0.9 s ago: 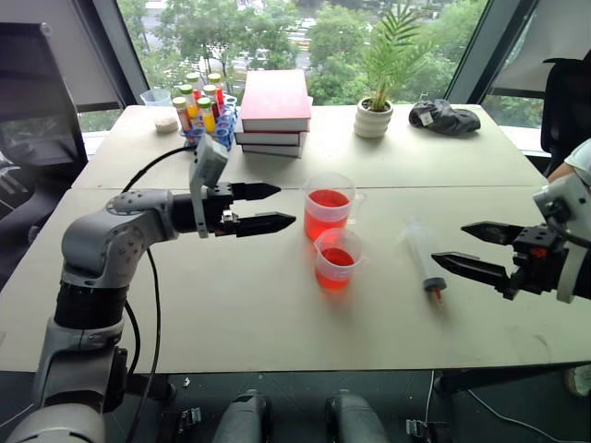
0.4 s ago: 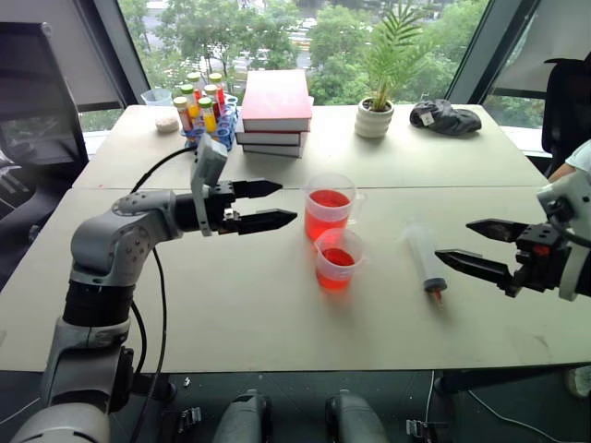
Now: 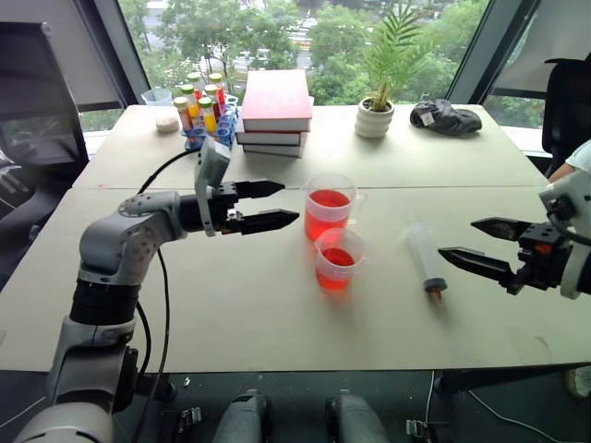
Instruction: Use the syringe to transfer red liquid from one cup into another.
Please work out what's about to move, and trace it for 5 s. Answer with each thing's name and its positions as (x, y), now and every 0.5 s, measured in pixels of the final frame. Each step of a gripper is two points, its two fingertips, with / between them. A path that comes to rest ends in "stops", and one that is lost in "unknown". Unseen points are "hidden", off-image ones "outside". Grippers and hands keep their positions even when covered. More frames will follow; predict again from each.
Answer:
large clear plastic syringe: (425, 258) (425, 258) (425, 258) (424, 257) (404, 121) (344, 147) (331, 171) (328, 179) (328, 176) (327, 168) (327, 163)
left gripper: (300, 214)/(286, 186) (307, 217)/(295, 187) (310, 220)/(295, 191) (309, 222)/(293, 193) (301, 202)/(286, 174) (304, 172)/(285, 145) (340, 146)/(318, 121) (342, 136)/(328, 127) (341, 129)/(329, 123) (341, 119)/(329, 112) (341, 110)/(328, 103)
right gripper: (438, 250)/(470, 223) (424, 239)/(457, 228) (408, 248)/(435, 230) (402, 250)/(423, 233) (381, 114)/(409, 99) (328, 134)/(356, 127) (316, 162)/(343, 157) (312, 172)/(339, 165) (312, 169)/(339, 162) (311, 165)/(338, 159) (310, 164)/(337, 158)

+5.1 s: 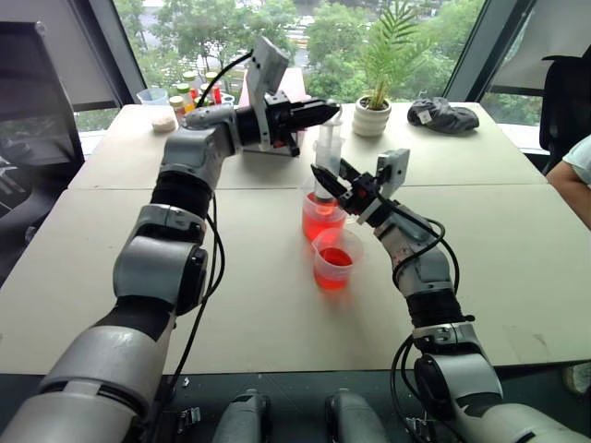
large clear plastic syringe: (327, 162) (328, 155) (361, 105) (353, 174) (347, 194) (344, 197) (339, 203) (342, 203) (366, 183) (429, 179) (418, 246)
left gripper: (341, 108)/(328, 102) (337, 95)/(312, 64) (297, 121)/(275, 95) (325, 135)/(309, 110) (356, 135)/(348, 121) (362, 135)/(357, 128) (355, 147)/(351, 140) (359, 150)/(356, 143) (323, 170)/(310, 142) (297, 225)/(287, 190) (301, 243)/(295, 203)
right gripper: (310, 164)/(337, 158) (311, 159)/(338, 150) (337, 113)/(372, 101) (332, 180)/(362, 169) (326, 198)/(356, 188) (323, 201)/(353, 189) (319, 198)/(349, 186) (322, 197)/(352, 186) (346, 179)/(375, 171) (410, 170)/(430, 164) (400, 234)/(419, 222)

